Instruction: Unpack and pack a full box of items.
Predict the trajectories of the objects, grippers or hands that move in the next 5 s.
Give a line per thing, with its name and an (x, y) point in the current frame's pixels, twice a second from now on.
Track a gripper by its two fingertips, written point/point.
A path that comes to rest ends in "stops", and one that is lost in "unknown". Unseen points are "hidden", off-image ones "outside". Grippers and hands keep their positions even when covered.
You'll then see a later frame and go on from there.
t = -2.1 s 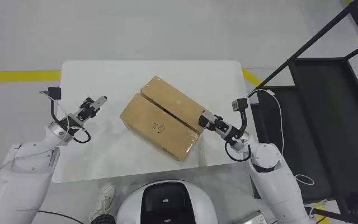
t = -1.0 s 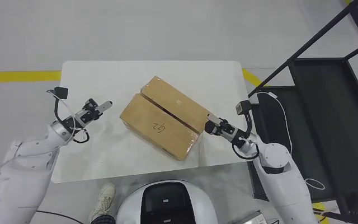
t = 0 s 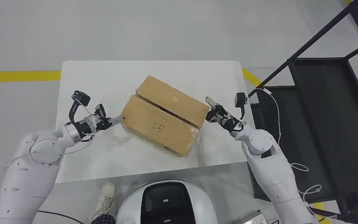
brown cardboard box: (165, 116) (161, 114) (161, 114) (163, 116) (166, 118) (166, 118) (166, 118) (166, 118) (166, 118) (166, 122) (165, 128)
robot's left gripper: (107, 108)/(124, 119) (109, 106)/(121, 113) (120, 108)/(130, 116) (123, 123)/(129, 134) (124, 122)/(129, 134) (117, 104)/(118, 109) (116, 103)/(118, 107) (118, 101)/(123, 104) (120, 99)/(125, 103) (122, 101)/(126, 110) (122, 101)/(126, 111)
robot's right gripper: (207, 97)/(206, 112) (207, 84)/(205, 99) (233, 90)/(224, 106) (230, 98)/(222, 114) (229, 106)/(222, 119) (216, 127)/(210, 135) (217, 132)/(208, 139) (209, 121)/(205, 125) (206, 121)/(198, 126) (209, 138)/(195, 141) (193, 177)/(190, 171)

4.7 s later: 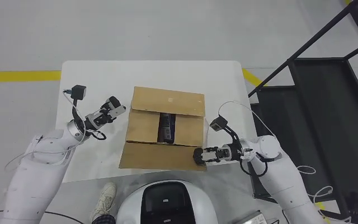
robot's left gripper: (121, 100)/(124, 109) (121, 101)/(125, 111) (123, 103)/(126, 112) (127, 109)/(123, 113) (133, 109)/(131, 110) (142, 91)/(140, 89) (146, 79)/(146, 74) (143, 74)/(146, 67) (148, 69)/(154, 58) (145, 76)/(154, 61) (141, 66)/(146, 50)
robot's right gripper: (204, 157)/(192, 157) (187, 180)/(187, 172) (180, 173)/(186, 163) (198, 166)/(191, 159) (246, 137)/(218, 137) (251, 132)/(221, 135) (251, 128)/(222, 132) stops

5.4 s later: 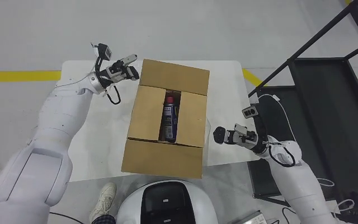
brown cardboard box: (167, 120) (167, 120) (167, 120) (167, 120) (167, 120) (163, 119) (160, 118) stops
robot's left gripper: (140, 71)/(135, 56) (136, 93)/(135, 85) (125, 92)/(115, 86) (125, 91)/(117, 84) (122, 87)/(115, 81) (113, 72)/(99, 67) (120, 74)/(107, 65) (117, 83)/(111, 72) (120, 102)/(127, 92) (119, 92)/(121, 81) (141, 86)/(145, 82)
robot's right gripper: (238, 127)/(212, 133) (184, 128)/(180, 136) (178, 119)/(178, 127) (160, 119)/(165, 130) (145, 122)/(152, 132) (118, 115)/(123, 124) (105, 119)/(119, 124) (147, 114)/(151, 120) (173, 113)/(171, 118) (177, 116)/(174, 121) (192, 115)/(188, 120)

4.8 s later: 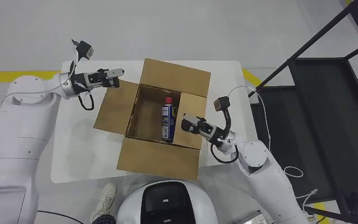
brown cardboard box: (159, 118) (160, 118) (161, 119) (161, 119) (162, 119) (165, 117) (170, 116) stops
robot's left gripper: (122, 79)/(122, 72) (161, 96)/(172, 93) (166, 96)/(178, 93) (181, 107)/(196, 107) (197, 105)/(206, 106) (205, 106)/(212, 105) (182, 93)/(183, 91) (159, 104)/(157, 108) (148, 100)/(141, 103) (143, 102)/(134, 104) (143, 102)/(134, 104)
robot's right gripper: (185, 115)/(182, 120) (200, 115)/(194, 121) (199, 116)/(194, 122) (202, 121)/(196, 127) (184, 144)/(179, 146) (193, 140)/(191, 144) (220, 125)/(221, 132) (210, 125)/(219, 135) (195, 119)/(211, 117) (162, 121)/(187, 110) (162, 121)/(188, 110)

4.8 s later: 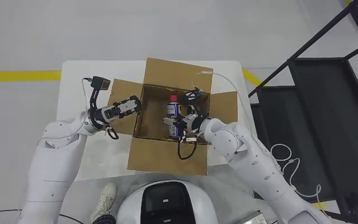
blue spray can with red cap: (175, 118) (175, 118) (175, 118) (175, 118) (175, 117) (178, 112) (184, 102) (191, 98) stops
robot's left gripper: (143, 102)/(134, 104) (143, 102)/(134, 104) (143, 102)/(134, 104) (143, 102)/(134, 104) (143, 102)/(134, 104) (137, 98)/(129, 100) (102, 95)/(97, 93) (107, 101)/(99, 94) (99, 97)/(88, 92) (107, 102)/(99, 94) (120, 104)/(114, 96)
robot's right gripper: (162, 121)/(187, 110) (157, 120)/(184, 110) (158, 117)/(185, 109) (162, 115)/(183, 109) (162, 113)/(178, 109) (166, 109)/(178, 106) (175, 97)/(188, 92) (181, 95)/(195, 90) stops

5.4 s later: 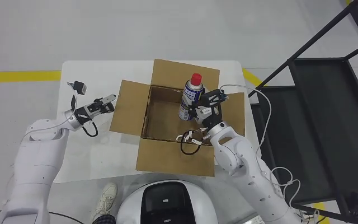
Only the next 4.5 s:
brown cardboard box: (178, 118) (178, 118) (178, 116) (162, 113) stops
blue spray can with red cap: (191, 98) (191, 98) (191, 98) (191, 98) (202, 93) (213, 88) (227, 84) (242, 81) (248, 87) (252, 95)
robot's left gripper: (115, 103)/(114, 96) (123, 102)/(123, 96) (126, 94)/(126, 94) (107, 94)/(107, 94) (99, 98)/(93, 93) stops
robot's right gripper: (181, 95)/(195, 90) (181, 95)/(195, 90) (181, 95)/(195, 90) (181, 95)/(195, 90) (181, 95)/(195, 90) (190, 88)/(204, 83) (230, 81)/(245, 77) (230, 80)/(245, 77) (260, 76)/(275, 76) (247, 92)/(261, 89)

